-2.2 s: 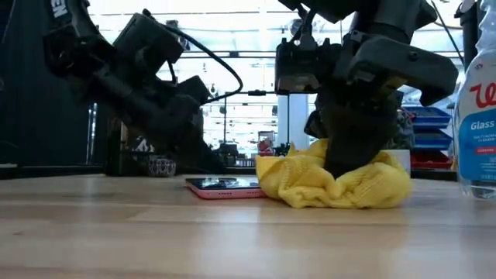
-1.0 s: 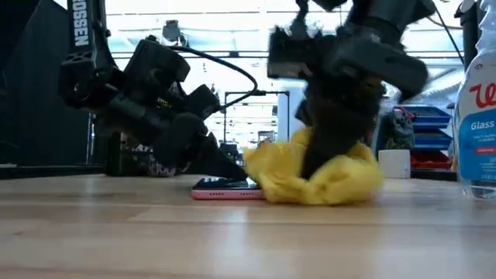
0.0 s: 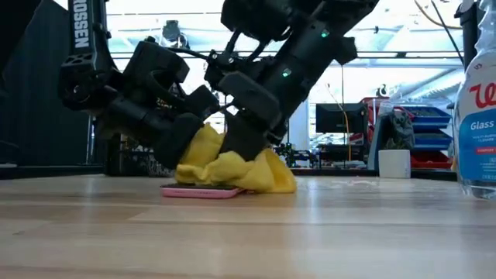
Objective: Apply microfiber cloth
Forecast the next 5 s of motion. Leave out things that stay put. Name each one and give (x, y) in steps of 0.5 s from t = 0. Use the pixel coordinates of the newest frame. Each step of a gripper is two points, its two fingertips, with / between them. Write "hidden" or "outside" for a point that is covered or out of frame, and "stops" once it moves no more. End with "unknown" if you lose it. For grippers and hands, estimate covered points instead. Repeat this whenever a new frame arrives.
pink smartphone: (211, 188) (229, 189) (248, 190) (260, 190) (267, 190) (271, 190) (276, 189) (276, 189) (279, 188) stops
yellow microfiber cloth: (234, 164) (238, 161) (241, 158) (250, 158) (272, 147) (277, 160) (313, 151) (277, 160) (326, 155) (313, 157) (309, 163)
right gripper: (218, 167)/(219, 161) (217, 165)/(219, 159) (217, 162)/(219, 157) (231, 161)/(233, 156) (260, 141)/(262, 136) (268, 168)/(270, 163) (304, 154)/(305, 149) (260, 167)/(263, 162) (305, 162)/(308, 156) (293, 156)/(296, 151) (292, 168)/(295, 162)

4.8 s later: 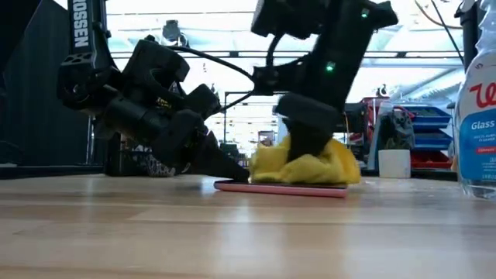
pink smartphone: (280, 188) (280, 188) (280, 188) (280, 188) (279, 188) (279, 188) (280, 188) (285, 187) (289, 186) (292, 185) (294, 185)
yellow microfiber cloth: (305, 163) (316, 162) (326, 162) (328, 162) (300, 162) (296, 152) (307, 140) (307, 142) (306, 145) (311, 151) (318, 161)
right gripper: (287, 167)/(290, 162) (299, 168)/(302, 162) (311, 168)/(314, 163) (315, 168)/(318, 163) (283, 168)/(286, 162) (277, 147)/(281, 142) (286, 122)/(290, 117) (286, 127)/(290, 122) (287, 131)/(290, 127) (293, 144)/(297, 140) (304, 163)/(308, 158)

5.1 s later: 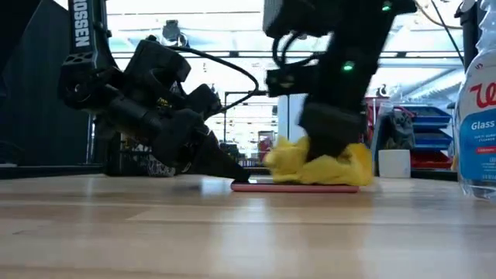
pink smartphone: (295, 185) (295, 185) (295, 185) (296, 185) (292, 185) (287, 185) (285, 187) (276, 188) stops
yellow microfiber cloth: (319, 163) (291, 162) (328, 163) (325, 158) (307, 145) (338, 143) (333, 162) (306, 150) (333, 127) (320, 139) (316, 155)
left gripper: (247, 181)/(250, 176) (247, 181)/(250, 176) (247, 181)/(250, 176) (247, 181)/(250, 176) (244, 177)/(247, 173) (242, 155)/(245, 152) (233, 183)/(238, 179) (252, 162)/(256, 159) (272, 151)/(275, 148) (277, 165)/(280, 162) (279, 179)/(282, 176)
right gripper: (306, 167)/(310, 162) (275, 166)/(278, 161) (314, 166)/(317, 162) (308, 159)/(311, 155) (286, 142)/(290, 138) (319, 140)/(323, 136) (319, 164)/(322, 159) (290, 145)/(294, 140) (314, 106)/(318, 101) (297, 126)/(301, 121) (299, 157)/(302, 152)

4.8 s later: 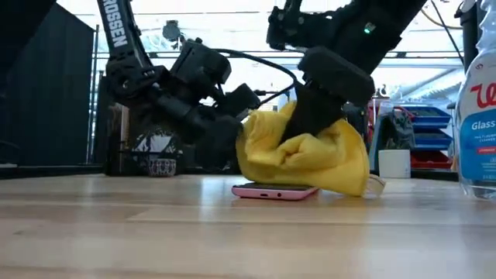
yellow microfiber cloth: (303, 151) (320, 159) (286, 155) (285, 145) (297, 164) (296, 170) (286, 168) (305, 169) (344, 157) (384, 145) (389, 153)
left gripper: (279, 177)/(282, 174) (278, 181)/(281, 177) (278, 181)/(281, 177) (278, 181)/(281, 177) (278, 181)/(281, 177) (278, 181)/(281, 177) (278, 181)/(281, 177) (270, 173)/(274, 170) (255, 154)/(258, 151) (239, 135)/(243, 132) (236, 138)/(240, 135)
right gripper: (278, 147)/(282, 143) (308, 166)/(310, 160) (260, 155)/(264, 149) (270, 134)/(274, 129) (281, 166)/(283, 159) (277, 172)/(279, 165) (264, 165)/(267, 159) (278, 165)/(282, 159) (322, 148)/(325, 143) (365, 131)/(368, 126) (355, 144)/(349, 134)

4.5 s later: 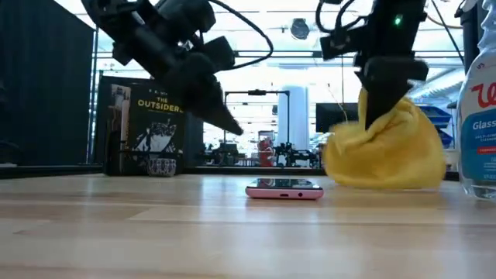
pink smartphone: (284, 188) (284, 188) (284, 188) (284, 188) (284, 185) (278, 167) (269, 140) (270, 143) (272, 154) (271, 166) (263, 179)
yellow microfiber cloth: (384, 145) (389, 153) (395, 160) (400, 167) stops
left gripper: (239, 135)/(243, 132) (236, 138)/(240, 135) (233, 140)/(236, 137) (233, 148)/(237, 145) (246, 177)/(251, 173) (245, 188)/(250, 184) (233, 186)/(238, 182) (220, 161)/(225, 158) (207, 131)/(211, 128) (202, 118)/(206, 115) (202, 118)/(206, 115)
right gripper: (365, 131)/(368, 126) (355, 144)/(349, 134) (345, 156)/(329, 141) (333, 170)/(311, 149) (317, 185)/(294, 157) (299, 181)/(286, 156) (282, 162)/(284, 149) (278, 159)/(285, 152) (277, 159)/(286, 158) (274, 164)/(285, 164) (273, 165)/(283, 173)

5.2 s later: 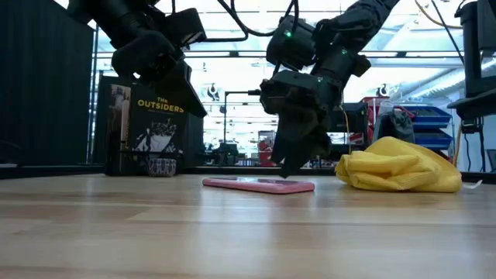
left gripper: (202, 118)/(206, 115) (210, 109)/(214, 106) (218, 101)/(222, 98) (219, 100)/(222, 97) (216, 102)/(220, 99) (213, 106)/(217, 103) (210, 111)/(214, 108) (207, 114)/(211, 111) stops
right gripper: (274, 163)/(282, 177) (307, 110)/(311, 103) (341, 57)/(340, 29) (403, 86)/(415, 65) (459, 126)/(484, 116) outside outside outside outside outside outside

